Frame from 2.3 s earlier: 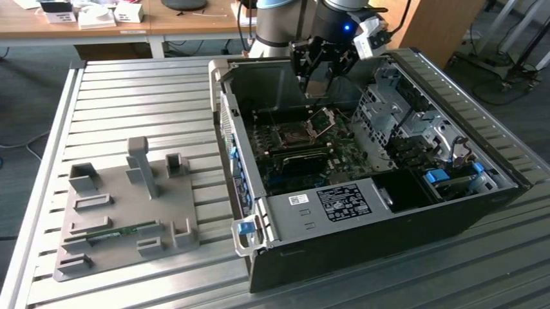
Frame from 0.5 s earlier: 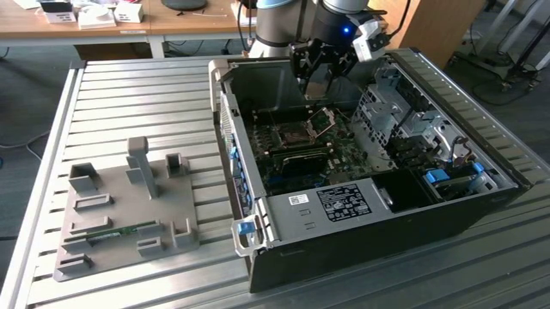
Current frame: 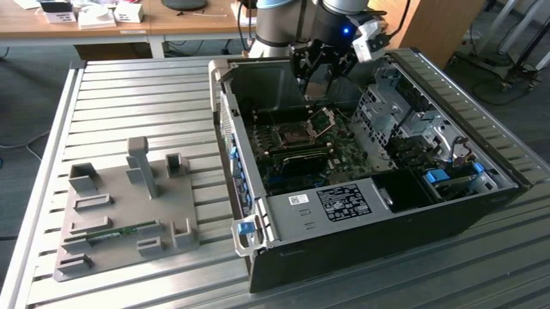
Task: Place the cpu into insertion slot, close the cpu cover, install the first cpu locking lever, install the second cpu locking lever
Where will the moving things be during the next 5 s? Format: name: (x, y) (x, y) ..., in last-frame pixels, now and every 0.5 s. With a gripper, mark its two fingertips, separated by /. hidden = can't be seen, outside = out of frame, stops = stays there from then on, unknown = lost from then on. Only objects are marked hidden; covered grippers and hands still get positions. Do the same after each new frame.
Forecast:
square silver CPU: (316, 92) (316, 92) (315, 93) (315, 94) (315, 95) (315, 97) (314, 98) (314, 99) stops
gripper: (324, 90)/(305, 92) (324, 91)/(305, 92) (324, 91)/(305, 92) (324, 91)/(304, 93) (323, 92)/(304, 94) (323, 94)/(304, 96) (323, 94)/(304, 96) (322, 97)/(303, 98) (321, 100)/(302, 102) stops

